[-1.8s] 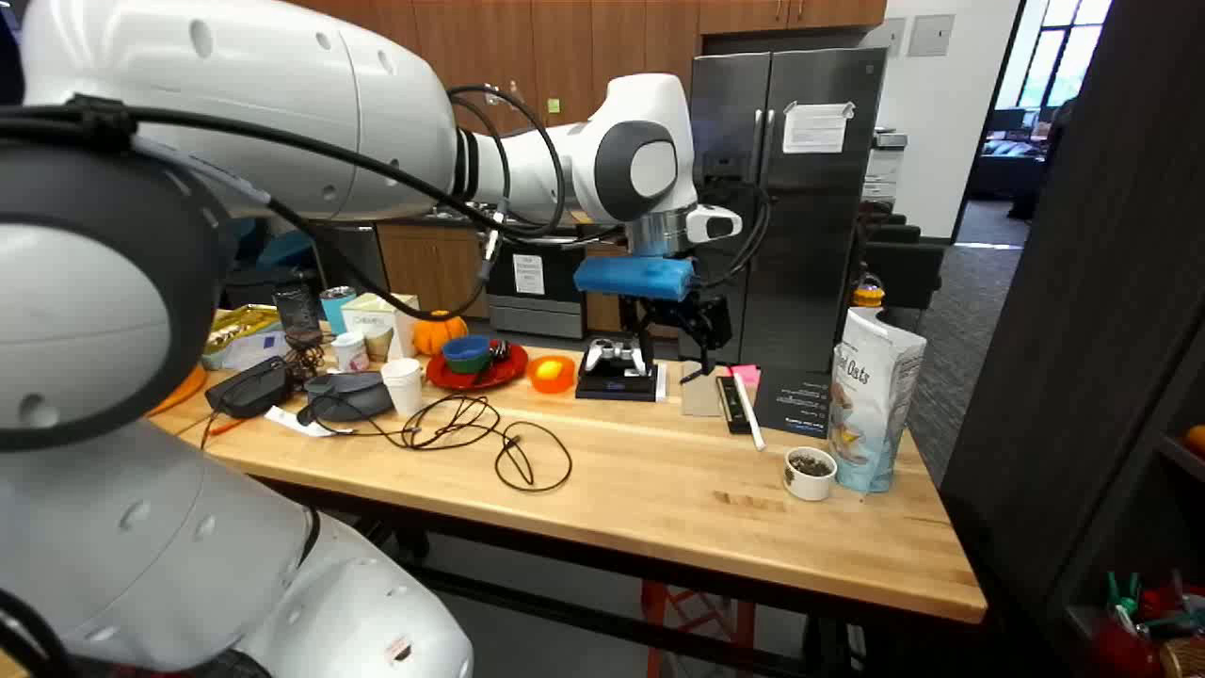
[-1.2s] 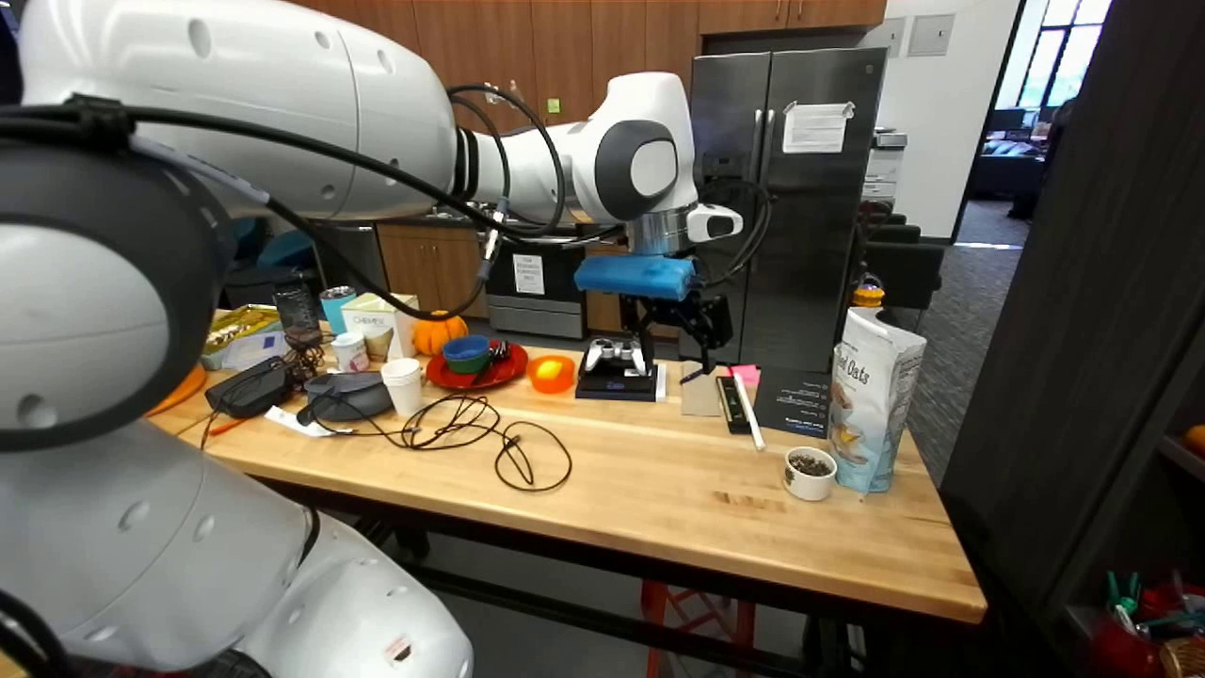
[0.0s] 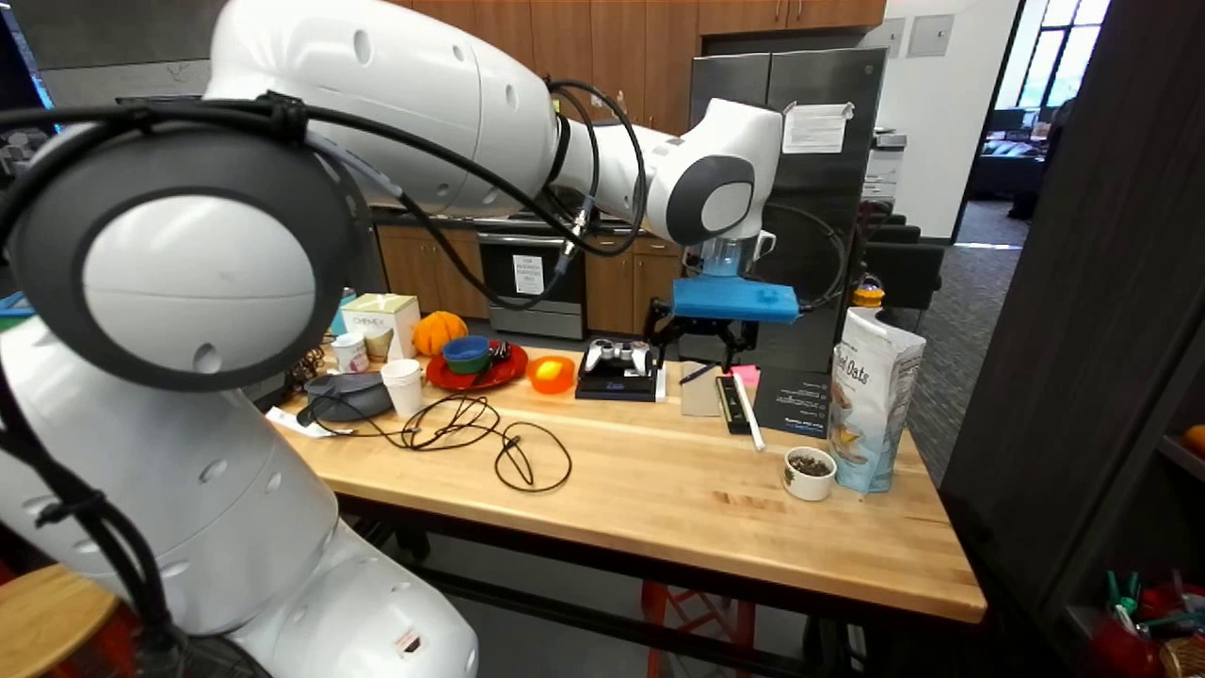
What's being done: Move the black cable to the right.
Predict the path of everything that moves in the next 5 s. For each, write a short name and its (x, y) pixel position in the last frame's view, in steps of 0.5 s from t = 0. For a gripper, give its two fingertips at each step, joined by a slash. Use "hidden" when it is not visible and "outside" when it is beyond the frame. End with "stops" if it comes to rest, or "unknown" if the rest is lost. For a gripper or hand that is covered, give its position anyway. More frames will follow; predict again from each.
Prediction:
gripper: (723, 372)/(663, 369) (701, 392)/(646, 389) (666, 400)/(616, 396) (606, 423)/(559, 418) (585, 443)/(536, 442) (603, 433)/(555, 434) (609, 436)/(562, 435) (608, 447)/(562, 443) (597, 458)/(552, 451) (590, 458)/(546, 451) (583, 461)/(540, 453)

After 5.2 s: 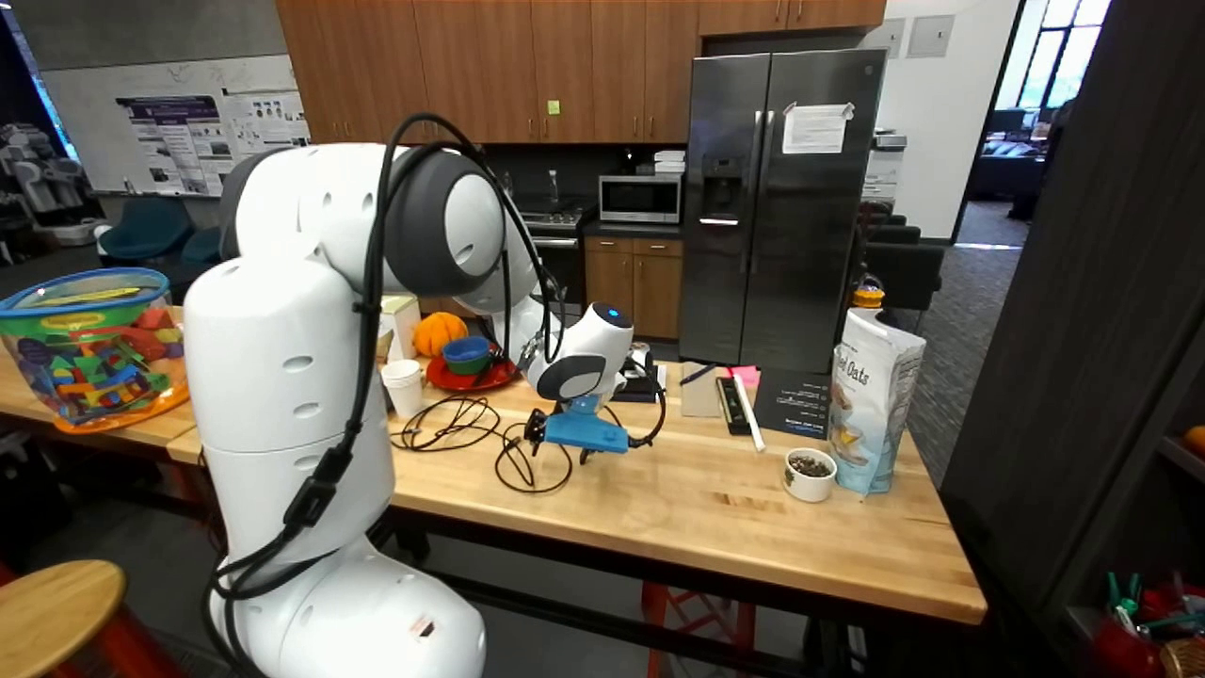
gripper: (580, 460)/(538, 453) (568, 455)/(526, 450) (568, 455)/(526, 447) (564, 456)/(523, 445) (558, 461)/(517, 446) (545, 467)/(505, 451) (535, 472)/(494, 453) (530, 465)/(489, 450) (535, 466)/(493, 454) (536, 432)/(492, 435) (544, 421)/(506, 435)

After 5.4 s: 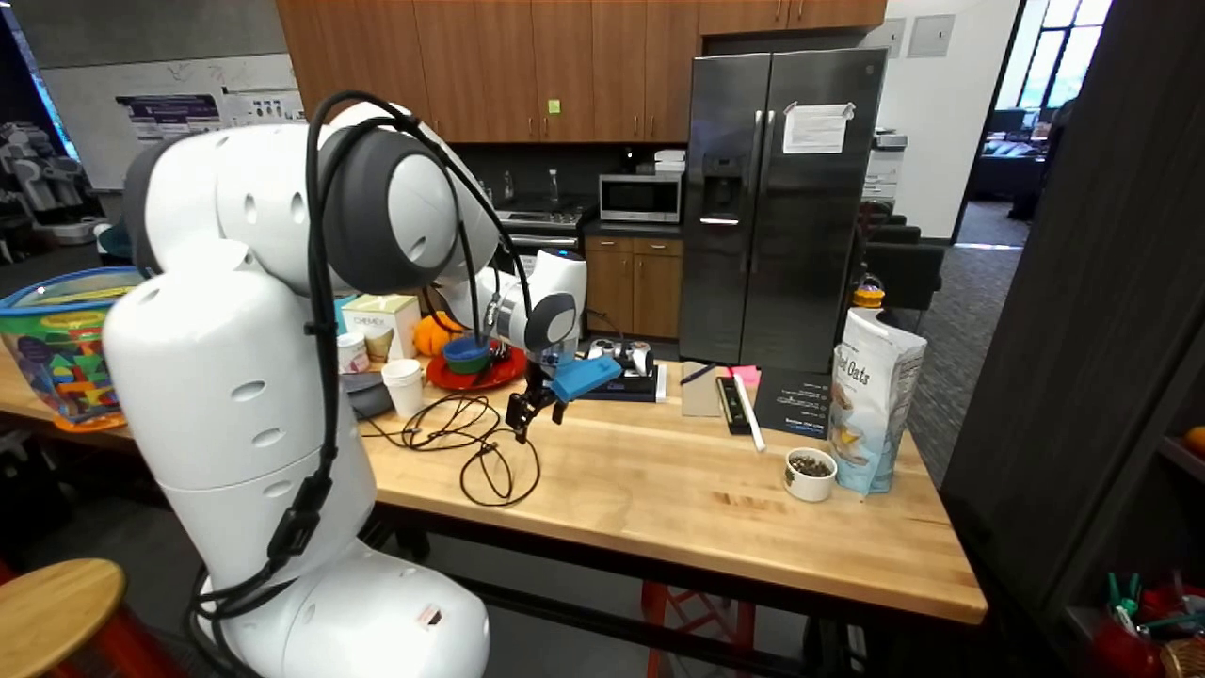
gripper: (557, 424)/(524, 441) (564, 423)/(531, 439) (561, 438)/(527, 451) (554, 441)/(520, 450) (541, 446)/(507, 453) (539, 449)/(507, 455) (529, 457)/(513, 459) (517, 464)/(516, 464) (522, 457)/(520, 457) (539, 419)/(537, 419) (550, 402)/(544, 402)

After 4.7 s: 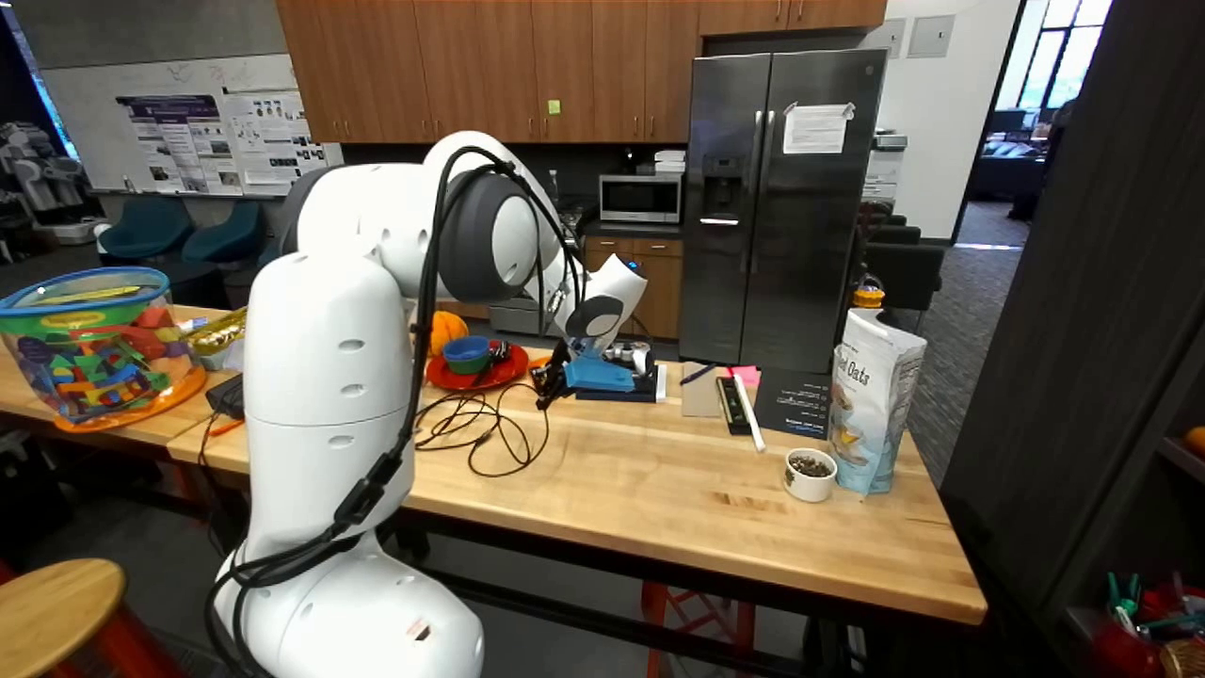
gripper: (543, 408)/(541, 408) (555, 403)/(543, 402) (574, 415)/(542, 411) (567, 425)/(531, 420) (543, 433)/(507, 428) (539, 441)/(505, 441) (527, 428)/(497, 438) (541, 408)/(510, 427) (549, 414)/(517, 433) (552, 424)/(521, 443) (550, 432)/(517, 451)

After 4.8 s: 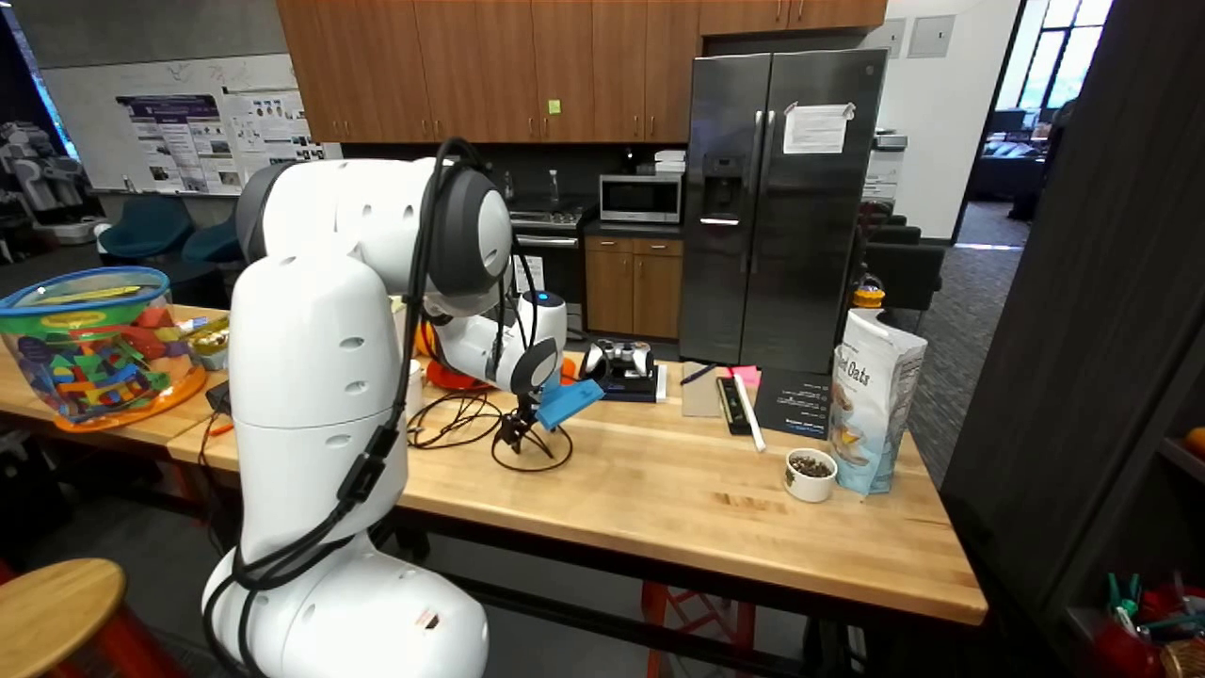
black cable: (467, 429) (467, 429) (467, 429) (462, 429) (454, 431) (436, 433) (413, 435) (403, 435) (394, 435) stops
gripper: (552, 430)/(520, 449) (551, 429)/(514, 441) (542, 431)/(501, 431) (513, 433)/(472, 429) (495, 434)/(454, 429) (459, 430)/(418, 423) (439, 428)/(401, 417) (429, 426)/(392, 414) (418, 421)/(401, 417) (407, 419)/(406, 418) (399, 419)/(398, 418)

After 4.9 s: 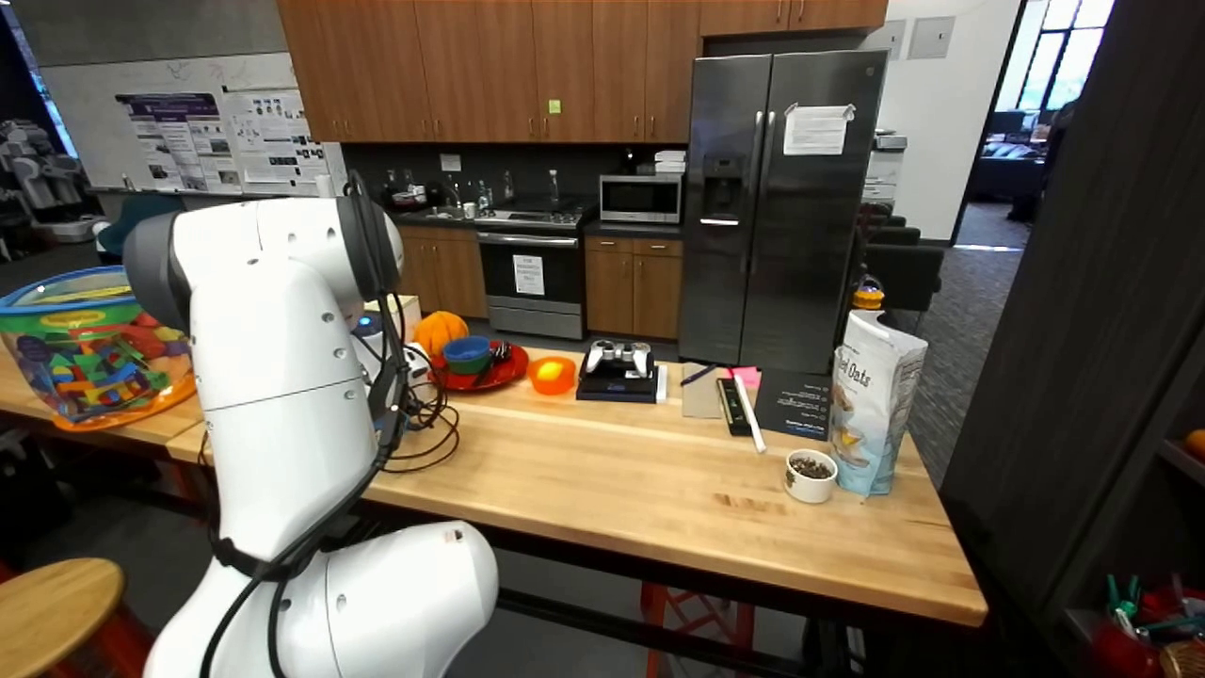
black cable: (388, 429) (385, 429) (383, 427) (386, 418) (387, 399) (411, 394) (451, 396) (484, 398) (498, 404) (520, 411) (539, 422)
gripper: (402, 418)/(401, 418) (374, 414)/(373, 414) (372, 394)/(371, 394) (385, 355)/(385, 355) (400, 319)/(399, 319) (438, 325)/(437, 325) (509, 327)/(508, 327) (576, 324)/(575, 324) (589, 340)/(588, 340) (623, 350)/(622, 350) (659, 373)/(658, 373)

